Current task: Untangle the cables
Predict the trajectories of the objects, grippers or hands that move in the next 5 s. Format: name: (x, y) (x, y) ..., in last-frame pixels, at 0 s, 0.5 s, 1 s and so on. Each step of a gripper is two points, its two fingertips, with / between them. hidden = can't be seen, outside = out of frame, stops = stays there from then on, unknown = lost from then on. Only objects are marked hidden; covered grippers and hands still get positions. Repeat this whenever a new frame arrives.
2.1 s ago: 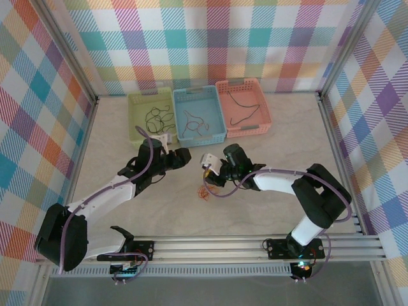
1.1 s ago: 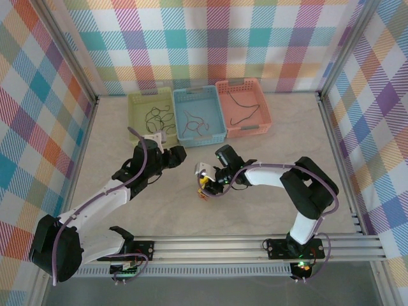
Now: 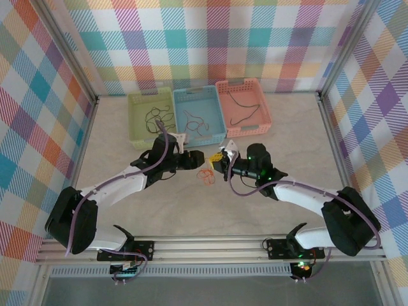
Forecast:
orange cable: (206, 176) (210, 170) (211, 171) (209, 173) (211, 171) (212, 170) (213, 168) (213, 168) (211, 170) (212, 167) (215, 154)
robot's left gripper: (195, 158)/(205, 157) (200, 155)/(208, 156) (201, 156)/(210, 158) (201, 156)/(210, 157) (202, 153)/(211, 156) (204, 151)/(212, 154) (209, 157)/(215, 160) (206, 156)/(214, 160) (203, 157)/(211, 160) (200, 157)/(208, 159) (198, 158)/(204, 159)
robot's right gripper: (210, 159)/(210, 159) (213, 155)/(213, 154) (211, 158)/(211, 157) (210, 157)/(210, 157) (210, 154)/(210, 153) (210, 152)/(211, 152) (213, 146)/(213, 146) (209, 155)/(209, 155) (206, 157)/(206, 157) (214, 153)/(214, 152) (234, 138)/(234, 137)

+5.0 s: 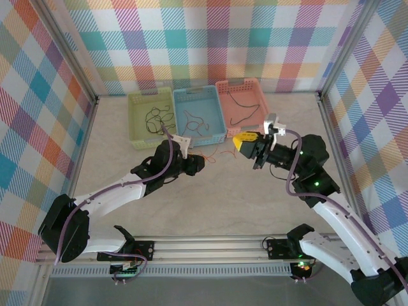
orange cable: (215, 154) (242, 152) (273, 149) (260, 154) (240, 161) (234, 165) (230, 168) (225, 165) (225, 163) (220, 167) (216, 167)
robot's left gripper: (198, 158)/(204, 159) (196, 157)/(201, 158) (195, 157)/(198, 157) (200, 157)/(206, 159) (217, 166)/(225, 173) (222, 169)/(232, 179) (222, 167)/(231, 176) (228, 172)/(228, 172) (229, 170)/(229, 171) (226, 167)/(227, 167) (222, 163)/(222, 163)
robot's right gripper: (235, 138)/(235, 137) (266, 122)/(266, 122) (276, 125)/(276, 125) (263, 131)/(264, 131) (247, 130)/(248, 129) (240, 133)/(241, 133) (232, 136)/(232, 136) (229, 136)/(229, 136) (230, 127)/(234, 127) (234, 143)/(242, 138) (223, 178)/(227, 166)

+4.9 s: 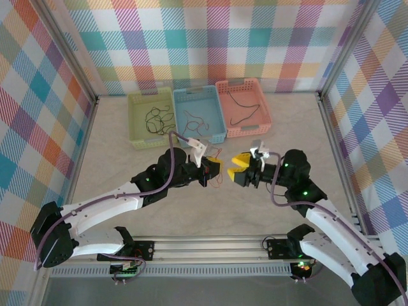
orange cable: (216, 167) (216, 169) (212, 151) (207, 133) (202, 114) (197, 95) (166, 78) (173, 73) (174, 79) (180, 84) (182, 74)
robot's left gripper: (223, 163)/(223, 163) (223, 165)/(223, 166) (228, 157)/(228, 157) (214, 137)/(214, 137) (191, 117)/(192, 117) (188, 80)/(189, 80) (169, 37)/(170, 37) (165, 40)/(165, 40) (174, 39)/(174, 38) (190, 67)/(191, 66) (182, 33)/(183, 33)
robot's right gripper: (228, 170)/(232, 160) (215, 176)/(220, 162) (207, 164)/(210, 157) (206, 165)/(209, 160) (211, 160)/(215, 155) (224, 156)/(235, 150) (235, 153)/(250, 149) (247, 151)/(263, 151) (244, 150)/(260, 150) stops

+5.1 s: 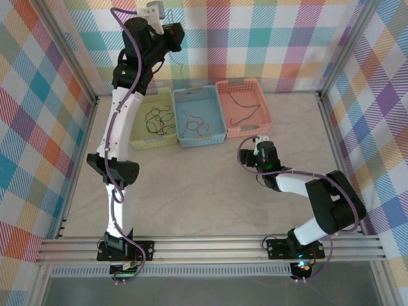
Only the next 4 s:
orange cable: (182, 70) (198, 110) (196, 119) stops
robot's left gripper: (180, 25)/(180, 25) (199, 70)/(199, 70) (197, 113)/(205, 111) (164, 121)/(185, 120) (130, 165)/(154, 166) (130, 154)/(152, 154) stops
robot's right gripper: (241, 151)/(257, 150) (241, 151)/(257, 150) (241, 151)/(256, 151) (244, 147)/(261, 147) (263, 149)/(286, 148) (272, 154)/(294, 155) (272, 145)/(293, 145) (271, 145)/(292, 145) (268, 146)/(289, 146)

